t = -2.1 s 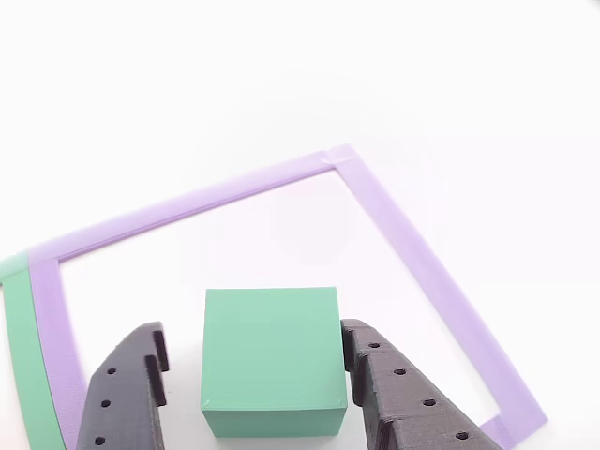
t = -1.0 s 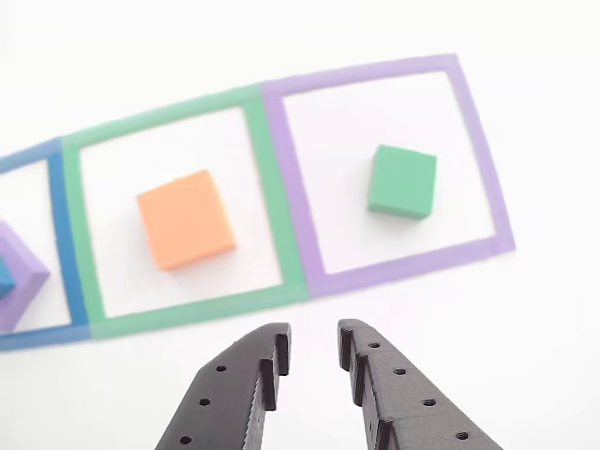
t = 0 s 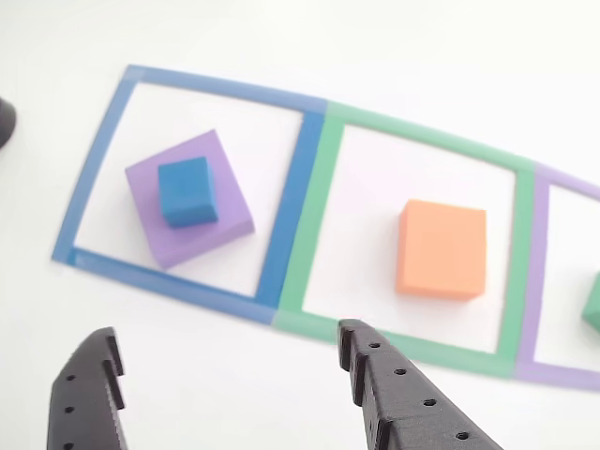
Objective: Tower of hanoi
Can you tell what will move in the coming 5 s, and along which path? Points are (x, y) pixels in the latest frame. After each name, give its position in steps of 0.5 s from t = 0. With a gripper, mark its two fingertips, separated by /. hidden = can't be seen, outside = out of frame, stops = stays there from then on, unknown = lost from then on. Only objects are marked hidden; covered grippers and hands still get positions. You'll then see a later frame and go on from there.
small blue cube: (187, 192) (189, 287) (205, 312) (225, 338) (246, 363) (256, 366) (267, 361) (289, 337) (293, 331) stops
orange block: (441, 249) (509, 366) (557, 404) (583, 429) (595, 443) (598, 448) (598, 448) (598, 448) (598, 448) (412, 341) (275, 360)
black robot gripper: (111, 329)/(341, 322) (51, 341)/(341, 322) (51, 343)/(341, 322) (54, 342)/(341, 322) (58, 339)/(341, 322) (84, 334)/(341, 322) (179, 324)/(341, 322) (231, 322)/(345, 322) (239, 322)/(346, 322) stops

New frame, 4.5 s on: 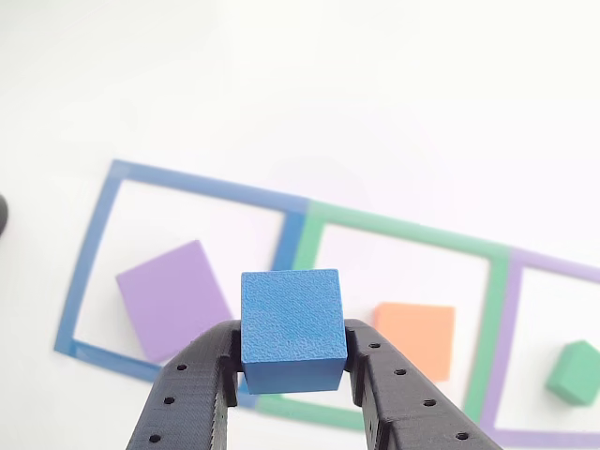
small blue cube: (293, 331) (293, 331) (293, 331) (293, 331) (293, 331) (293, 331) (293, 331) (293, 340) (284, 367) (275, 311) (381, 160)
orange block: (412, 341) (275, 360) (139, 379) (3, 397) (1, 434) (0, 448) (0, 448) (0, 448) (11, 448) (77, 394) (208, 200)
black robot gripper: (239, 322)/(346, 322) (239, 322)/(346, 322) (239, 322)/(346, 322) (239, 322)/(346, 322) (239, 322)/(346, 322) (239, 322)/(346, 322) (239, 322)/(346, 322) (195, 323)/(345, 322) (110, 330)/(342, 322) (57, 339)/(341, 322) (74, 335)/(341, 322)

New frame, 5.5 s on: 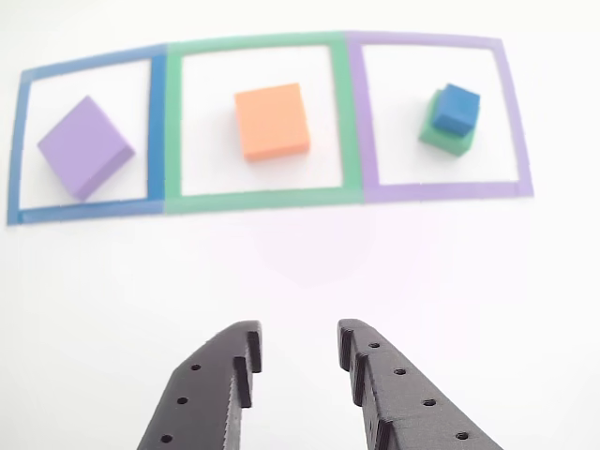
small blue cube: (456, 111) (508, 176) (560, 242) (585, 278) (591, 295) (598, 280) hidden hidden hidden hidden (577, 368)
orange block: (272, 122) (266, 203) (260, 284) (235, 338) (198, 373) (191, 366) (250, 361) (250, 347) (254, 336) stops
black robot gripper: (257, 323)/(341, 322) (182, 327)/(341, 322) (108, 332)/(341, 322) (53, 341)/(342, 322) (11, 352)/(342, 322) (11, 352)/(342, 322) (26, 347)/(341, 322) (83, 335)/(341, 322) (146, 324)/(344, 322) (161, 323)/(346, 322) (161, 323)/(346, 322)

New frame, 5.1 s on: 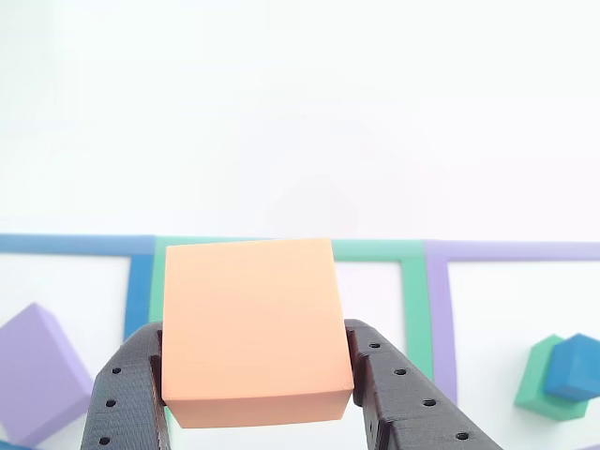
small blue cube: (577, 368) hidden hidden hidden hidden hidden hidden hidden hidden hidden (451, 191)
orange block: (257, 334) (257, 334) (257, 334) (257, 334) (257, 334) (257, 334) (257, 334) (257, 346) (223, 342) (139, 283) (55, 224)
black robot gripper: (161, 323)/(346, 322) (161, 323)/(346, 322) (161, 323)/(347, 322) (161, 323)/(347, 322) (161, 323)/(347, 322) (161, 323)/(347, 322) (161, 323)/(347, 322) (142, 325)/(345, 322) (143, 328)/(341, 322) (216, 327)/(341, 322) (290, 325)/(341, 322)

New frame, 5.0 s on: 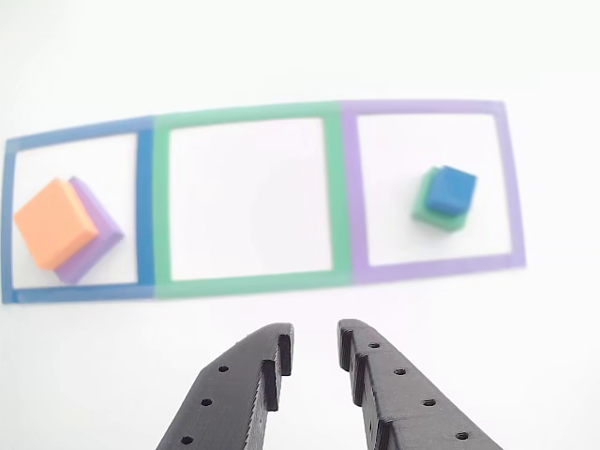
small blue cube: (451, 191) (343, 143) (297, 220) (238, 322) (229, 358) (245, 342) (283, 357) (294, 362) stops
orange block: (55, 224) (0, 251) hidden hidden hidden hidden hidden hidden hidden (0, 375) (2, 345)
black robot gripper: (290, 325)/(341, 322) (260, 323)/(341, 322) (92, 332)/(341, 322) (55, 339)/(341, 322) (74, 336)/(341, 322) (123, 327)/(341, 322) (193, 322)/(342, 322) (240, 322)/(345, 322) stops

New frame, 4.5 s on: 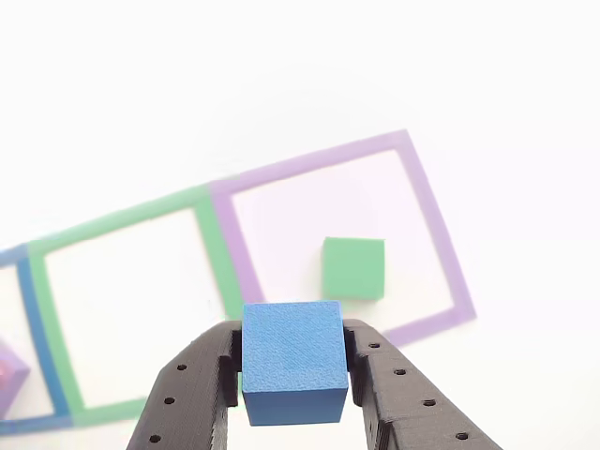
small blue cube: (294, 362) (294, 362) (294, 362) (294, 362) (294, 362) (295, 362) (285, 376) (261, 413) (196, 307) (161, 222) (71, 311)
orange block: (0, 375) (2, 345) (4, 315) (4, 308) (0, 361) hidden hidden hidden hidden (0, 258) hidden
black robot gripper: (240, 322)/(345, 322) (240, 322)/(345, 322) (240, 322)/(345, 322) (240, 322)/(345, 322) (240, 322)/(345, 322) (240, 322)/(345, 322) (208, 323)/(344, 322) (127, 326)/(341, 322) (254, 323)/(341, 322) (267, 323)/(341, 322) (150, 329)/(341, 322)

